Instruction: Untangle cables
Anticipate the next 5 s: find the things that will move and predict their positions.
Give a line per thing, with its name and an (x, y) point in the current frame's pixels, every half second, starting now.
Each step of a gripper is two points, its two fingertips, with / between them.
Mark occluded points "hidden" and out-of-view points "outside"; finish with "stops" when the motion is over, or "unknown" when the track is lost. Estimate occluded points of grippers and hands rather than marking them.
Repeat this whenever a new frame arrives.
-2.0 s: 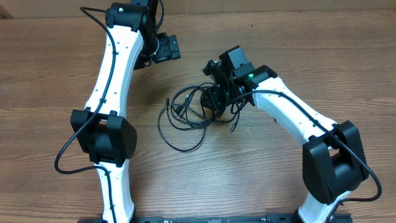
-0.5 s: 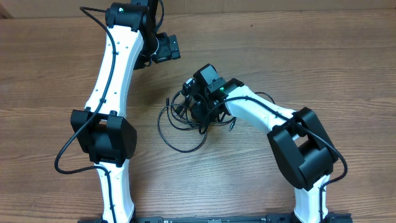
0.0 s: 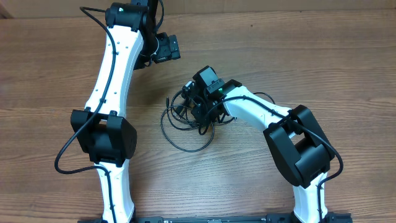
black cable with tie: (194, 123) (189, 105) (184, 87) (216, 72) (247, 58) (280, 51) (310, 70) (317, 87) (319, 94) stops
long black USB cable: (197, 107) (198, 103) (199, 99) (202, 101) (206, 103) (209, 104) stops
short black USB cable: (197, 108) (198, 106) (200, 103) (204, 104) (207, 104) stops
robot's left gripper: (146, 66)/(175, 57) (146, 66)/(175, 57) (146, 66)/(175, 58) (146, 66)/(175, 57) (146, 66)/(175, 57) (146, 66)/(175, 57) (146, 66)/(175, 57) (146, 66)/(175, 57) (146, 66)/(175, 57) (145, 68)/(175, 59) (137, 88)/(168, 83)
robot's right gripper: (198, 115)/(198, 115) (192, 93)/(192, 93) (187, 56)/(187, 56) (194, 30)/(194, 30) outside (313, 12)/(313, 12) (333, 47)/(333, 47) (334, 59)/(352, 64) (295, 56)/(316, 62) (263, 56)/(283, 62) (238, 69)/(252, 73)

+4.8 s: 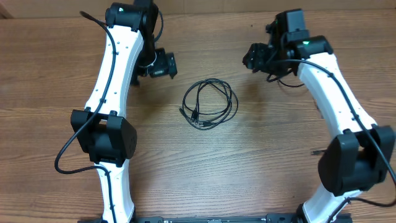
long black USB cable: (209, 104) (209, 104) (209, 104) (203, 107) (197, 110) (195, 111) (204, 95) (213, 86) (224, 63) (229, 59) (233, 62)
robot's left gripper: (140, 87)/(171, 79) (137, 99)/(167, 94) (140, 99)/(169, 94) (142, 93)/(170, 88) (156, 86)/(168, 85) (162, 96)/(173, 95) (165, 97)/(180, 96) (169, 93)/(185, 91) (169, 93)/(186, 90) (173, 99)/(188, 96) (188, 98)/(204, 97)
robot's right gripper: (245, 62)/(262, 66) (223, 79)/(230, 82) (218, 85)/(223, 88) (200, 96)/(207, 99) (199, 97)/(206, 100) (201, 101)/(201, 101) (209, 78)/(209, 78) (227, 72)/(227, 72) (234, 35)/(234, 35) (238, 33)/(238, 33) (247, 35)/(247, 35)

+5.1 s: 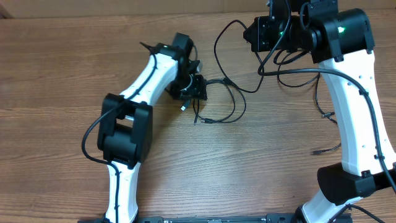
long black USB cable: (234, 62) (236, 64) (236, 64) (236, 64) (233, 63) (223, 48) (278, 51) (294, 56) (285, 60) (275, 65) (294, 72)
short black USB cable: (217, 102) (217, 102) (216, 102) (215, 102) (197, 103) (169, 100) (161, 101) (163, 101) (172, 100) (180, 99) (182, 99)
robot's left gripper: (190, 99)/(205, 98) (188, 101)/(198, 100) (190, 101)/(194, 101) (191, 104)/(192, 104) (161, 109)/(161, 109) (127, 111)/(127, 111) (123, 113)/(123, 113) (125, 112)/(125, 112) (152, 104)/(152, 104) (160, 105)/(160, 105) (160, 104)/(160, 104)
robot's right gripper: (247, 36)/(247, 36) (251, 38)/(251, 38) (251, 38)/(251, 38) (251, 38)/(251, 38) (250, 39)/(250, 39) (252, 15)/(252, 15) outside outside (294, 13)/(294, 13) (312, 38)/(312, 38) (363, 51)/(363, 51)

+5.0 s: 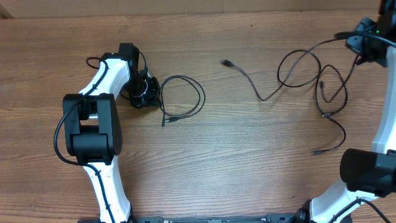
long black USB cable: (294, 72) (298, 69) (279, 84) stops
robot's left gripper: (160, 104)/(160, 104) (162, 105)/(163, 104) (163, 105)/(164, 104) (163, 105)/(164, 104) (163, 105)/(166, 103) (161, 105)/(173, 98) (145, 97)/(161, 86) (129, 97)/(151, 82) stops
robot's right gripper: (363, 51)/(363, 51) (345, 47)/(345, 47) (330, 53)/(334, 55) (319, 47)/(334, 56) (271, 61)/(280, 66) (215, 74)/(230, 77) (180, 92)/(203, 84) (171, 121)/(175, 108) (176, 124)/(177, 117) (178, 127)/(178, 118) (179, 127)/(178, 118)

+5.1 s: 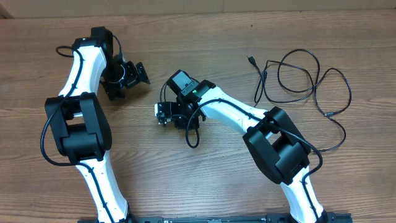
robot's right gripper: (179, 126)/(179, 118) (180, 124)/(180, 121) (180, 122)/(180, 122) (180, 122)/(180, 122) (183, 127)/(182, 121) (182, 130)/(181, 120) (180, 126)/(180, 112) (183, 125)/(183, 113) (182, 120)/(182, 106) (180, 116)/(180, 98) (190, 126)/(187, 106)

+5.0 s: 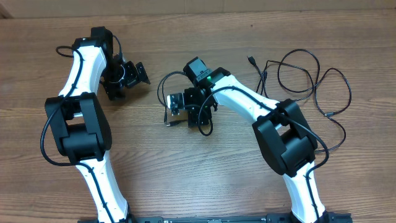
short black USB cable: (179, 98) (179, 98) (179, 98) (181, 99) (183, 102) (188, 99) (200, 90) (239, 71) (241, 66) (232, 68) (232, 68)
robot's right gripper: (190, 126)/(187, 106) (186, 127)/(182, 110) (184, 124)/(180, 105) (187, 126)/(184, 114) (187, 122)/(187, 122) (183, 105)/(183, 105) (207, 54)/(207, 54) (288, 13)/(288, 13) (276, 24)/(304, 20) (266, 29)/(302, 23) (263, 29)/(299, 23)

